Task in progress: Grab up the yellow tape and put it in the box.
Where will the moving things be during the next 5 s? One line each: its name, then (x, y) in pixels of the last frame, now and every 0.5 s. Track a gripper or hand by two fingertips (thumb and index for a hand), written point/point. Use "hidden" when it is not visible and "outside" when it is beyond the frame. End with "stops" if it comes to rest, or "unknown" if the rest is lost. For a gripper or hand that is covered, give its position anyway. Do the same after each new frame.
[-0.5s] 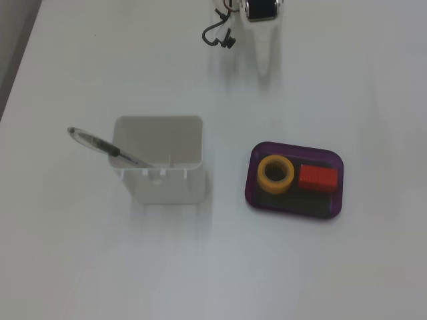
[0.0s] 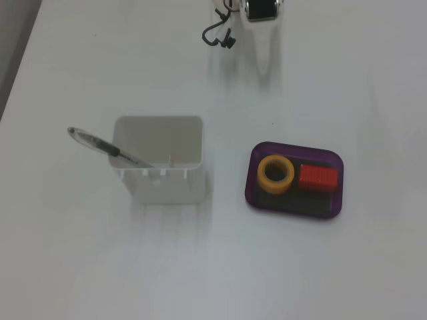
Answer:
yellow tape roll: (276, 174) (276, 174) (276, 174) (277, 135) (279, 104) stops
human hand: outside outside (336, 75)/(348, 81) (309, 72)/(313, 87) (288, 69)/(286, 91) outside outside outside outside outside outside
gripper: (261, 69)/(261, 70) (261, 69)/(261, 70) (261, 69)/(261, 70) (261, 69)/(261, 70) (261, 69)/(261, 70) (261, 69)/(261, 70) (267, 68)/(267, 69) (274, 55)/(275, 55) (294, 60)/(300, 73) (282, 77)/(285, 90) (280, 83)/(284, 94)

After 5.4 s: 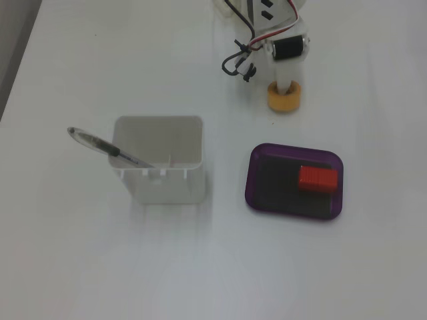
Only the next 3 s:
yellow tape roll: (284, 96) (316, 109) (302, 132) (288, 154) (274, 177) stops
gripper: (281, 83)/(281, 84) (311, 104)/(311, 104) (282, 151)/(282, 151) (276, 154)/(276, 154) (278, 148)/(281, 164) (281, 47)/(284, 51) (264, 40)/(264, 40)

